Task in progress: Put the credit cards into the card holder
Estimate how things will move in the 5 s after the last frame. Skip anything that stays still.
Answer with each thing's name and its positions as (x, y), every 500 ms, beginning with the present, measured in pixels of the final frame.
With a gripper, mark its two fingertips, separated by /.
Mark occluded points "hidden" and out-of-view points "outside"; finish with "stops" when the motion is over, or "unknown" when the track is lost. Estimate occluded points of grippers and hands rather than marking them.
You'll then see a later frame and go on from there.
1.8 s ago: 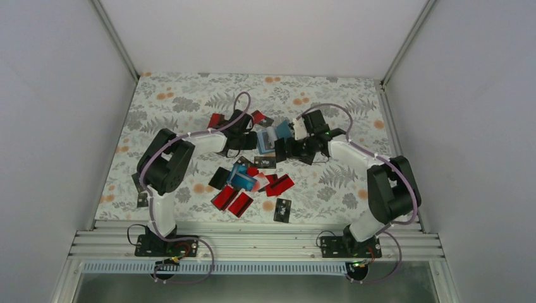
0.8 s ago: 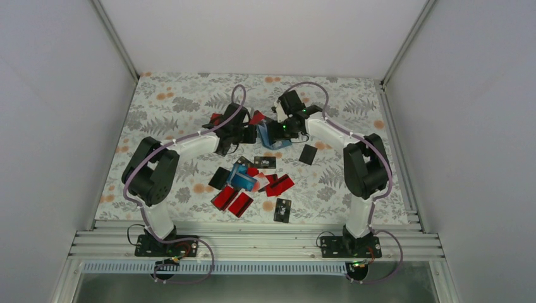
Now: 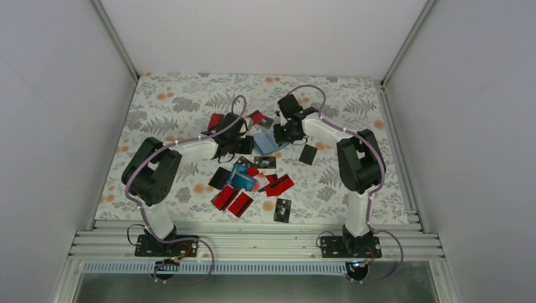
plain black card: (279, 134) (277, 139) (271, 136) (272, 129) (278, 141) (274, 146) (263, 130) (264, 128) (272, 130) (273, 136) (272, 135)
robot's left gripper: (253, 146)/(253, 146) (248, 151)/(248, 151) (242, 143)/(244, 143) (239, 144)/(242, 145) (238, 149)/(241, 150) (242, 152)/(245, 153) (244, 143)/(248, 144) (246, 141)/(250, 142) (240, 142)/(244, 143) (240, 138)/(244, 139) (242, 137)/(245, 139)
robot's right gripper: (280, 138)/(281, 138) (280, 145)/(281, 145) (267, 138)/(269, 138) (272, 132)/(273, 132) (277, 145)/(278, 145) (278, 153)/(279, 153) (261, 131)/(262, 131) (264, 130)/(265, 130) (272, 135)/(273, 135) (274, 149)/(275, 150) (273, 135)/(274, 136)

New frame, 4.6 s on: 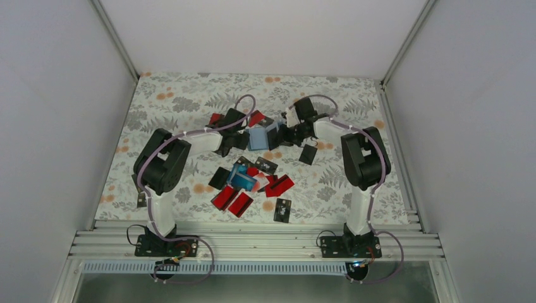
plain black card: (273, 137) (272, 134) (271, 132) (271, 133) (269, 133) (268, 134) (267, 134) (266, 135) (264, 135) stops
robot's right gripper: (273, 142)/(274, 142) (273, 136)/(273, 136) (272, 134)/(272, 134) (271, 136)/(271, 136) (269, 137)/(270, 138) (268, 137)/(269, 138) (266, 137)/(267, 138) (265, 137)/(265, 138) (262, 138)/(262, 139) stops

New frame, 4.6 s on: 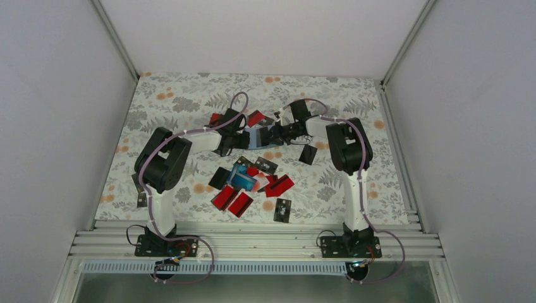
robot's right gripper: (262, 140)/(263, 141) (261, 140)/(262, 141) (258, 139)/(259, 139) (256, 137)/(260, 140) (254, 135)/(264, 138) (248, 136)/(259, 137) (249, 137)/(261, 138) (253, 139)/(266, 138) stops

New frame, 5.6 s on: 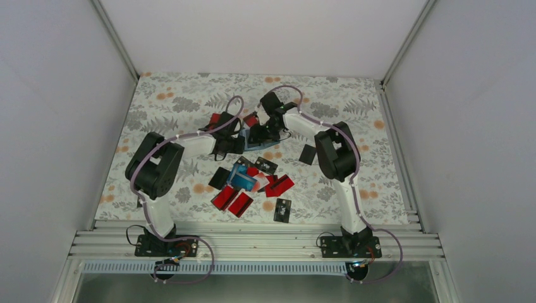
robot's left gripper: (238, 146)/(242, 146) (236, 145)/(241, 145) (233, 140)/(243, 139) (238, 141)/(240, 141) (239, 140)/(239, 140) (239, 139)/(239, 139) (238, 138)/(238, 138) (238, 138)/(238, 138) (237, 135)/(238, 135) stops

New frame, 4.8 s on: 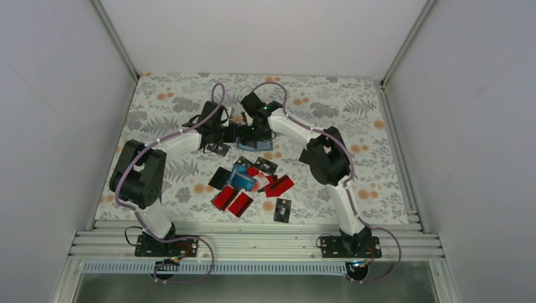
robot's left gripper: (237, 134)/(238, 134) (238, 132)/(238, 132) (237, 132)/(238, 132) (240, 123)/(241, 123) (242, 124)/(243, 124) (232, 138)/(232, 138) (230, 141)/(230, 141) (231, 140)/(231, 140) (237, 139)/(238, 139) (233, 134)/(240, 134) (229, 134)/(241, 135)
robot's right gripper: (242, 141)/(258, 138) (250, 135)/(266, 131) (260, 133)/(275, 130) (248, 131)/(264, 127) (250, 130)/(264, 128) (254, 129)/(266, 129) (252, 129)/(264, 130) (247, 135)/(257, 136) (240, 139)/(249, 141) (247, 135)/(257, 137) (248, 130)/(259, 131)

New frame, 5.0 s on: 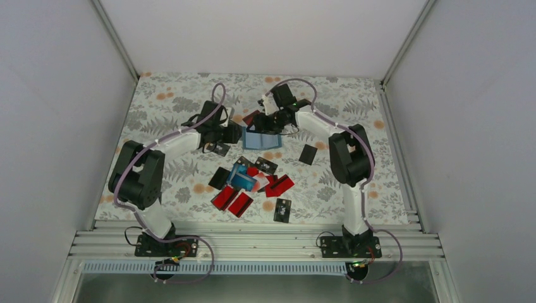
robot's left gripper: (229, 134)/(241, 134) (233, 148)/(246, 151) (259, 178)/(269, 183) (273, 189)/(281, 194) (275, 195)/(283, 201) (278, 202)/(286, 207) (279, 205)/(286, 210) (281, 209)/(288, 214) (284, 209)/(291, 214) (286, 208)/(292, 213) (291, 196)/(298, 201)
robot's right gripper: (248, 130)/(258, 131) (260, 141)/(271, 142) (280, 180)/(291, 182) (288, 211)/(299, 215) (284, 218)/(295, 223) (283, 221)/(294, 226) (283, 223)/(294, 229) (280, 222)/(290, 229) (283, 221)/(291, 227) (284, 218)/(291, 223) (288, 218)/(297, 223)

